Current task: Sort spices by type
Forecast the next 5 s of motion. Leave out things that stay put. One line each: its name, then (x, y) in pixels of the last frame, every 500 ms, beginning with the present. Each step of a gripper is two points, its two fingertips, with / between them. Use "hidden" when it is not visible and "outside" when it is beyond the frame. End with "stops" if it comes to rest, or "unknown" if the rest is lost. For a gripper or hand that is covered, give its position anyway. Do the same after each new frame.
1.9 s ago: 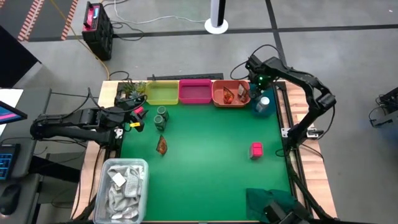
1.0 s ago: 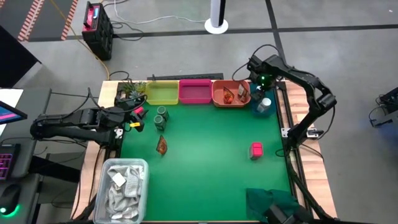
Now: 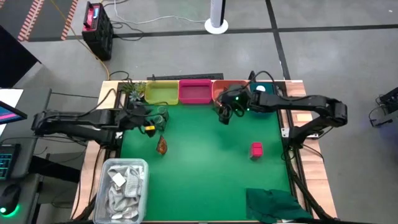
green-lidded spice jar: (160, 123) hidden hidden hidden hidden (169, 128) (181, 120) (186, 105) (185, 92) stops
robot's left gripper: (154, 111)/(160, 118) (157, 117)/(163, 124) (154, 112)/(164, 121) (157, 115)/(165, 124) (160, 121)/(164, 126) (168, 123)/(170, 129) (181, 114)/(183, 121) (187, 91)/(190, 97) (186, 80)/(190, 86) (186, 83)/(190, 89) (185, 84)/(191, 91)
robot's right gripper: (212, 109)/(215, 99) (209, 110)/(212, 100) (208, 107)/(212, 98) (208, 108)/(212, 99) (209, 108)/(212, 99) (214, 110)/(217, 101) (210, 107)/(214, 97) (213, 112)/(216, 103) (216, 115)/(218, 106) stops

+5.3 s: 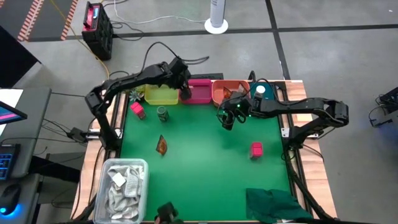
green-lidded spice jar: (163, 114) (163, 114) (163, 114) (163, 114) (164, 114) (176, 113) (188, 119) (195, 123) stops
robot's left gripper: (184, 83)/(190, 92) (168, 98)/(171, 108) (161, 102)/(166, 112) (159, 108)/(165, 117) (165, 109)/(168, 116) (175, 109)/(178, 115) (187, 115)/(189, 121) (195, 118)/(197, 126) (192, 113)/(195, 124) (188, 97)/(192, 109) (171, 95)/(175, 107)
robot's right gripper: (216, 115)/(219, 106) (214, 114)/(217, 105) (211, 117)/(213, 107) (210, 117)/(213, 108) (210, 117)/(213, 107) (210, 120)/(212, 110) (210, 121)/(211, 111) (211, 122)/(212, 112) (210, 121)/(211, 111) (198, 121)/(199, 111) (190, 123)/(190, 113)

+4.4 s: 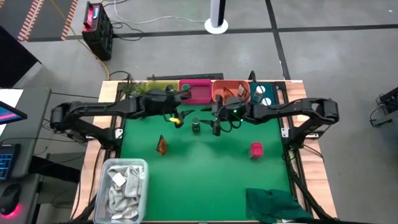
robot's left gripper: (190, 98)/(194, 110) (174, 95)/(178, 108) (165, 94)/(170, 106) (166, 94)/(171, 106) (166, 94)/(170, 106) (166, 94)/(170, 106) (165, 94)/(170, 106) (159, 91)/(165, 103) (149, 88)/(157, 99) stops
robot's right gripper: (200, 120)/(201, 110) (190, 124)/(191, 114) (191, 123)/(192, 113) (189, 124)/(190, 114) (188, 124)/(188, 114) (189, 127)/(190, 112) (192, 126)/(193, 113) (192, 130)/(192, 118) (194, 130)/(193, 121) (195, 128)/(194, 120) (186, 126)/(186, 118)

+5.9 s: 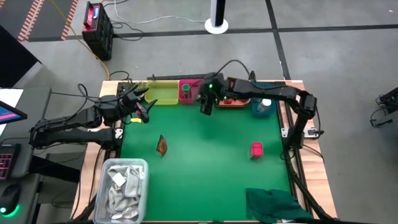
robot's left gripper: (150, 89)/(157, 99) (150, 89)/(157, 99) (150, 89)/(157, 100) (150, 89)/(157, 100) (149, 90)/(157, 100) (149, 89)/(157, 100) (150, 89)/(157, 99) (153, 93)/(160, 103) (161, 101)/(167, 111) stops
robot's right gripper: (198, 99)/(200, 92) (199, 87)/(202, 81) (201, 94)/(203, 88) (200, 94)/(204, 85) (213, 93)/(216, 84) (226, 117)/(228, 108) (231, 153)/(226, 143) (218, 155)/(218, 148) (201, 164)/(205, 156) (236, 160)/(246, 153) (251, 156)/(263, 151)

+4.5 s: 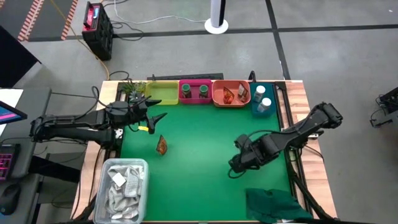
pink-lidded square spice jar: hidden hidden hidden hidden (250, 144) (232, 130) (205, 115) (178, 98) (190, 105) (199, 112) (200, 115)
robot's left gripper: (162, 101)/(167, 113) (163, 100)/(167, 112) (164, 102)/(168, 115) (164, 102)/(168, 115) (164, 102)/(168, 114) (154, 94)/(161, 105) (145, 90)/(153, 100) (140, 86)/(149, 95) (145, 87)/(153, 96) (154, 86)/(162, 95) (157, 90)/(164, 100)
robot's right gripper: (236, 160)/(246, 153) (251, 156)/(263, 151) (250, 152)/(264, 148) (251, 153)/(265, 149) (248, 148)/(255, 145) (228, 133)/(234, 129) (199, 118)/(203, 112) (178, 102)/(181, 95) (180, 106)/(181, 99) (200, 119)/(200, 111) (198, 119)/(199, 109)

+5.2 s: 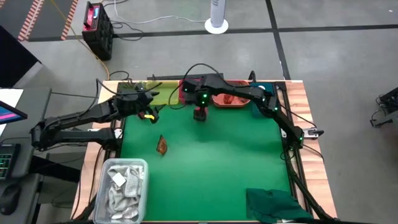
pink-lidded square spice jar: (200, 115) (200, 116) (200, 116) (200, 116) (200, 116) (199, 113) (196, 106) (174, 93) hidden hidden hidden
robot's left gripper: (160, 93)/(166, 104) (175, 98)/(179, 108) (197, 101)/(199, 112) (202, 106)/(203, 117) (204, 107)/(205, 118) (203, 109)/(204, 118) (197, 101)/(198, 108) (170, 85)/(176, 91) (165, 83)/(171, 87) (164, 83)/(172, 86) (166, 86)/(174, 87)
robot's right gripper: (197, 115)/(199, 105) (208, 113)/(212, 103) (218, 109)/(223, 99) (220, 115)/(224, 104) (219, 115)/(222, 104) (219, 115)/(222, 104) (219, 116)/(222, 104) (219, 115)/(222, 104) (218, 118)/(221, 106) (216, 117)/(219, 106) (214, 127)/(216, 114)

